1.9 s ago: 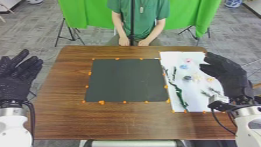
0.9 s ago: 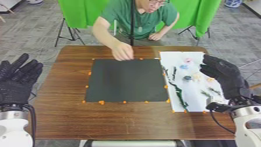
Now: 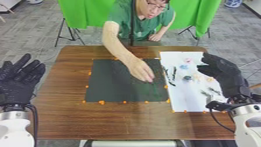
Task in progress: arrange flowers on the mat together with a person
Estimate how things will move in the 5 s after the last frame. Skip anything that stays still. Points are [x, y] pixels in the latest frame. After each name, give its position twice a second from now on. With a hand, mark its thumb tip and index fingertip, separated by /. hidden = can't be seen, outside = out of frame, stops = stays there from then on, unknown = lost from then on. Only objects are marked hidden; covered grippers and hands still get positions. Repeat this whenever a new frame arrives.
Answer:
green leafy sprig: [154, 87] [99, 91] [104, 90] stops
branched sprig with buds: [214, 97] [214, 97] [214, 97] [214, 97] [214, 97] [214, 97] [214, 97] [214, 97] [217, 97] [187, 89] [157, 80]
left robot hand: [8, 62]/[29, 55] [10, 63]/[30, 55] [14, 67]/[33, 59] [15, 68]/[34, 61] [17, 70]/[35, 63] [17, 71]/[35, 64] [17, 72]/[35, 65] [18, 73]/[36, 65] [20, 73]/[38, 66] [24, 72]/[42, 65] [28, 71]/[46, 65]
right robot hand: [198, 67]/[202, 60] [195, 70]/[198, 62] [194, 75]/[195, 68] [204, 77]/[208, 70] [213, 79]/[220, 71] [222, 87]/[222, 82] [227, 96]/[218, 93] [222, 102]/[213, 99] [223, 102]/[221, 98] [194, 93]/[191, 89] [164, 84]/[161, 79]
human hand on the left: [148, 80]/[153, 80] [107, 83]/[104, 89] [111, 83]/[104, 87] [117, 63]/[112, 67] [123, 43]/[121, 46] [125, 35]/[124, 38] stops

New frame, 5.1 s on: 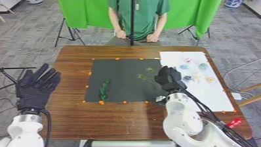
branched sprig with buds: [150, 79] [127, 84] [124, 88] [122, 91] stops
left robot hand: [29, 71]/[46, 65] [40, 67]/[56, 62] [45, 66]/[61, 61] [46, 66]/[62, 62] [39, 68]/[56, 63] [36, 70]/[53, 65] [38, 71]/[54, 65] [34, 71]/[51, 65] [26, 71]/[43, 65] [18, 72]/[37, 65] [14, 74]/[33, 67]
right robot hand: [158, 82]/[155, 78] [133, 86]/[130, 82] [128, 94]/[125, 89] [127, 96]/[124, 91] [132, 97]/[130, 93] [131, 99]/[129, 95] [127, 101]/[124, 97] [146, 91]/[144, 85] [190, 68]/[188, 59] [205, 62]/[205, 53] [201, 63]/[204, 55]
human hand on the left: [125, 35]/[124, 38] [125, 35]/[124, 38] [125, 35]/[124, 38] [125, 35]/[124, 38] [125, 35]/[124, 38] [125, 35]/[124, 38] [125, 35]/[124, 38] [125, 35]/[124, 38] [126, 35]/[124, 38] [126, 34]/[125, 38] [99, 38]/[97, 42]

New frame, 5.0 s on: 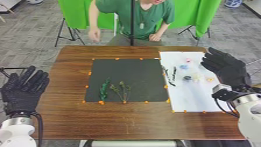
dark forked sprig: [170, 76] [170, 76] [174, 73] [144, 89] stops
left robot hand: [14, 74]/[33, 67] [20, 76]/[36, 70] [22, 75]/[37, 69] [23, 75]/[39, 69] [21, 75]/[37, 68] stops
right robot hand: [201, 63]/[204, 55] [200, 62]/[204, 54] [195, 63]/[198, 56] [192, 66]/[196, 57] [191, 67]/[196, 58] [193, 66]/[196, 57] [191, 70]/[193, 58] [187, 78]/[187, 66] [186, 80]/[184, 72] [186, 82]/[183, 76] [174, 80]/[170, 74]
human hand on the left: [99, 38]/[97, 42] [166, 77]/[170, 73] [166, 73]/[170, 72] [143, 85]/[141, 89] [136, 73]/[132, 77] [116, 35]/[113, 38] [123, 32]/[121, 35] stops

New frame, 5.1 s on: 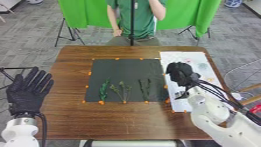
left robot hand: [19, 75]/[36, 68] [23, 78]/[40, 71] [31, 74]/[47, 68] [36, 71]/[51, 65] [30, 72]/[46, 66] [27, 73]/[44, 67] [25, 73]/[41, 68] [17, 74]/[34, 67] [9, 73]/[27, 66] [5, 73]/[24, 65] [2, 72]/[22, 64]
right robot hand: [172, 79]/[166, 73] [117, 77]/[112, 71] [102, 80]/[97, 73] [90, 83]/[86, 76] [92, 85]/[87, 79] [92, 83]/[86, 73] [106, 71]/[99, 53] [147, 66]/[144, 49] [184, 65]/[187, 53] [194, 64]/[199, 53] [193, 64]/[198, 53]
human hand on the left: [122, 32]/[120, 36] [122, 32]/[120, 36] [122, 32]/[120, 36] [122, 32]/[120, 36] [122, 32]/[120, 36] [122, 32]/[120, 36] [122, 32]/[120, 36] [123, 32]/[121, 35] [121, 33]/[119, 36] [145, 49]/[146, 51] [188, 76]/[194, 74]

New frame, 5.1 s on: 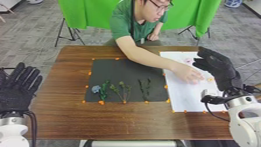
white flower: [197, 77] [152, 75] [107, 72] stops
small peach flower: [210, 80] [210, 80] [210, 80] [210, 80] [210, 80] [210, 80] [210, 80] [211, 80] [210, 80] [202, 78] [164, 74]
left robot hand: [2, 71]/[22, 64] [1, 71]/[22, 64] [1, 71]/[23, 64] [2, 73]/[23, 65] [1, 75]/[22, 66] [7, 70]/[28, 61] [12, 65]/[33, 57] [17, 64]/[37, 57] [21, 65]/[39, 59] [22, 67]/[40, 61] [24, 68]/[41, 62]
right robot hand: [193, 64]/[198, 53] [195, 63]/[199, 53] [196, 63]/[201, 53] [197, 63]/[200, 52] [207, 62]/[206, 50] [208, 69]/[207, 58] [209, 76]/[209, 67] [211, 82]/[211, 75] [210, 83]/[211, 77] [202, 81]/[204, 75] [167, 77]/[166, 70]
human hand on the left: [196, 81]/[203, 78] [151, 75]/[154, 76] [105, 69]/[104, 73] [111, 58]/[110, 62] [123, 29]/[122, 33] [124, 30]/[123, 34] [125, 32]/[124, 35] stops

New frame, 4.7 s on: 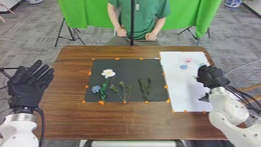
small peach flower: [197, 77] [143, 73] [119, 81] [120, 85] [120, 87] stops
light blue flower: [184, 67] [184, 67] [184, 67] [184, 67] [184, 67] [184, 67] [184, 67] [184, 67] [184, 67] [184, 67] [164, 61]
left robot hand: [22, 67]/[40, 61] [24, 69]/[42, 63] [29, 71]/[47, 66] [32, 73]/[49, 68] [31, 73]/[48, 68] [30, 73]/[47, 67] [22, 71]/[42, 65] [4, 68]/[27, 59] [2, 64]/[25, 55] [2, 63]/[24, 54] [6, 63]/[27, 55]
right robot hand: [198, 80]/[199, 73] [146, 75]/[144, 68] [122, 82]/[117, 74] [123, 85]/[117, 76] [125, 78]/[120, 68] [136, 64]/[133, 52] [175, 42]/[174, 30] [192, 53]/[200, 42] [199, 63]/[206, 53] [198, 67]/[205, 56] [195, 69]/[202, 59]
human hand on the left: [126, 32]/[124, 36] [126, 32]/[124, 36] [126, 32]/[124, 36] [126, 32]/[124, 36] [126, 32]/[124, 36] [126, 32]/[124, 36] [126, 32]/[125, 36] [125, 31]/[124, 36] [92, 36]/[92, 40] [184, 67]/[190, 62] [161, 62]/[164, 58]

